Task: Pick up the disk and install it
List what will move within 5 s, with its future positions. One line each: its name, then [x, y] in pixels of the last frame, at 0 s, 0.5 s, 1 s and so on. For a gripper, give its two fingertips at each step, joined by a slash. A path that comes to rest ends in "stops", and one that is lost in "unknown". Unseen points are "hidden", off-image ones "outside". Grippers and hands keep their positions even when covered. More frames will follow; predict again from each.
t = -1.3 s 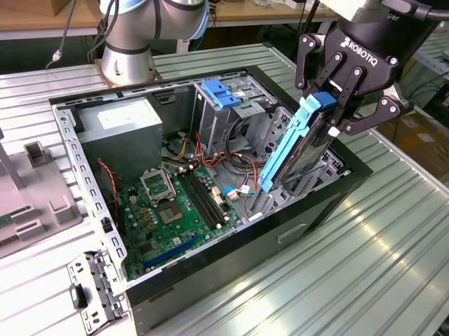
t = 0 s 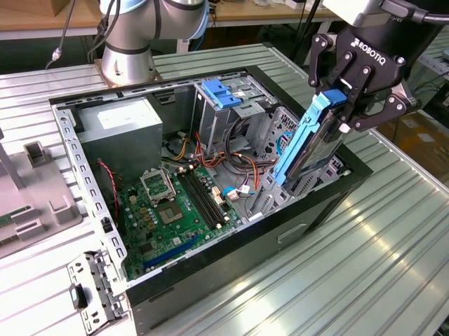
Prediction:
hard disk in blue caddy: [319, 135] [323, 134] [327, 132] [330, 131] [334, 130] [339, 128] [345, 126] stops
gripper: [316, 123]/[330, 137] [321, 121]/[335, 135] [325, 120]/[338, 133] [329, 118]/[343, 132] [333, 117]/[347, 130] [338, 115]/[351, 128] [345, 112]/[358, 125] stops

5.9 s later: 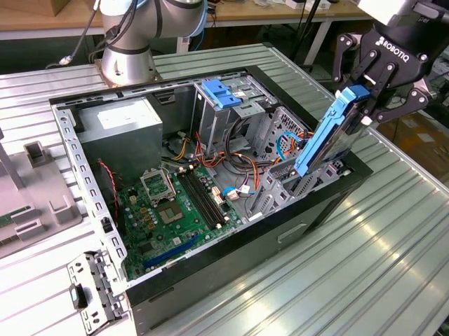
hard disk in blue caddy: [340, 128] [333, 129] [326, 129] [320, 129] [316, 131] [313, 133] [312, 135] [311, 137] [310, 138] [309, 140] [308, 142]
gripper: [337, 117]/[351, 130] [330, 117]/[343, 131] [324, 116]/[336, 129] [318, 117]/[330, 130] [313, 119]/[325, 131] [310, 122]/[322, 135] [309, 125]/[321, 137] [308, 128]/[319, 141] [306, 131]/[318, 144] [305, 134]/[316, 146] [304, 136]/[315, 148]

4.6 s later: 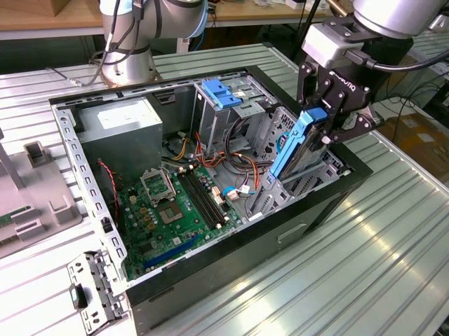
hard disk in blue caddy: [309, 141] [305, 147] [291, 173] [285, 183] stops
gripper: [305, 134]/[316, 147] [304, 136]/[315, 149] [303, 136]/[315, 149] [301, 133]/[318, 151] [304, 138]/[313, 148] [309, 143]/[309, 143] [308, 143]/[309, 143] [309, 145]/[309, 145] [311, 147]/[311, 147] [316, 146]/[316, 146] [317, 145]/[317, 146]

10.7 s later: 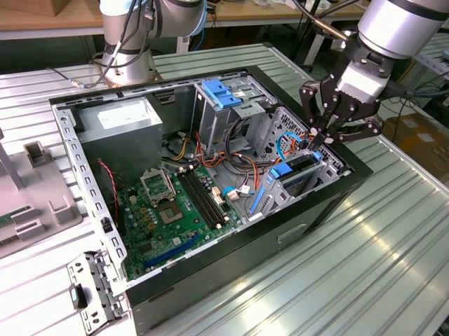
gripper: [315, 145]/[316, 146] [315, 145]/[316, 146] [315, 145]/[316, 146] [315, 146]/[315, 146] [315, 146]/[315, 146] [312, 145]/[318, 147] [306, 142]/[324, 149] [308, 141]/[326, 148] [312, 139]/[330, 146] [317, 138]/[335, 144] [323, 135]/[340, 142]

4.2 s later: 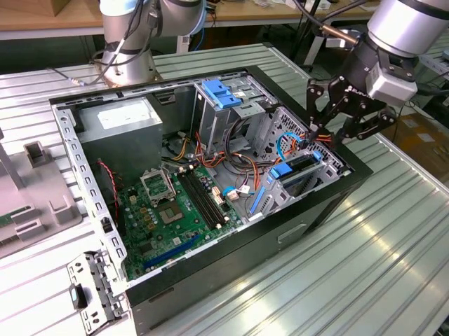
gripper: [314, 139]/[332, 146] [319, 137]/[337, 144] [325, 135]/[342, 141] [330, 133]/[347, 139] [335, 131]/[353, 137] [341, 129]/[358, 135] [345, 127]/[361, 133] [350, 125]/[366, 131] [350, 125]/[366, 131] [346, 127]/[363, 133] [343, 128]/[360, 134]

